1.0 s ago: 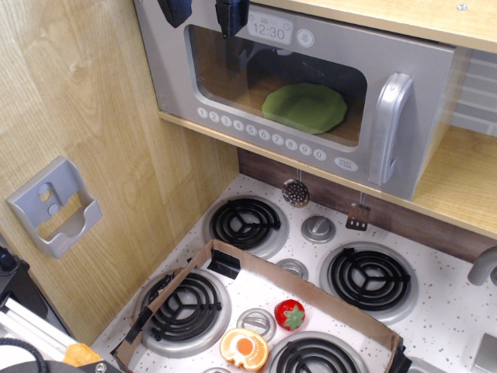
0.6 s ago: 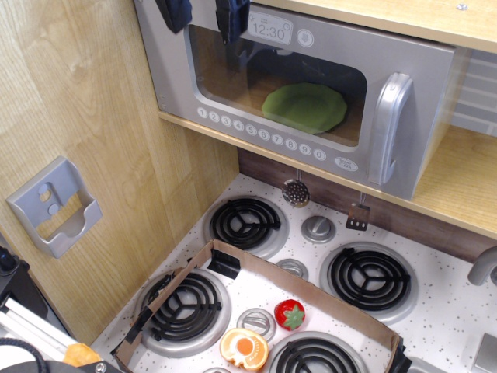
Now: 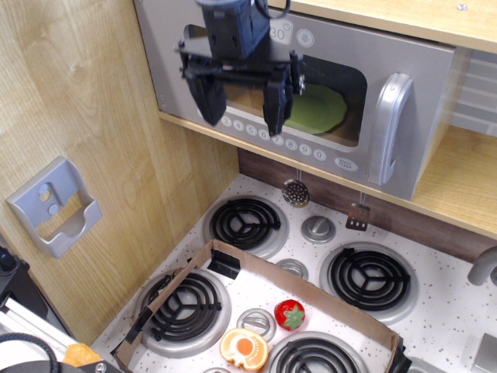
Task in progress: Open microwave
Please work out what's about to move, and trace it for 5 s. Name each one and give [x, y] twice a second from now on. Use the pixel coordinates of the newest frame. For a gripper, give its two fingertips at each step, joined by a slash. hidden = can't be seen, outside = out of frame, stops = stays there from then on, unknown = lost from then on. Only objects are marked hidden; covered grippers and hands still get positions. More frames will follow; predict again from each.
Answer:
grey microwave door: [289, 87] [289, 87] [289, 87] [289, 87] [289, 87] [289, 87] [288, 89] [277, 105] [263, 119] stops
black robot gripper: [213, 124]/[274, 135] [259, 185]/[326, 199] [296, 195]/[366, 207] [320, 180]/[387, 193] [335, 145]/[401, 159] [354, 142]/[399, 150] [363, 142]/[397, 148] [318, 212]/[372, 216] [304, 267]/[390, 267] [415, 267]/[457, 270] [495, 243]/[495, 250]

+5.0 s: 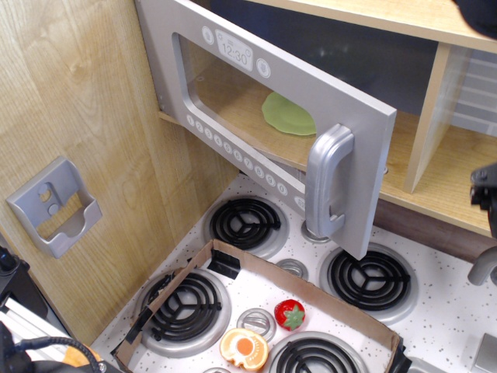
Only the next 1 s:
grey microwave door: [265, 117] [253, 125] [241, 134]
black robot gripper: [495, 243]/[495, 250] [398, 219]/[431, 228] [299, 194]/[365, 205]

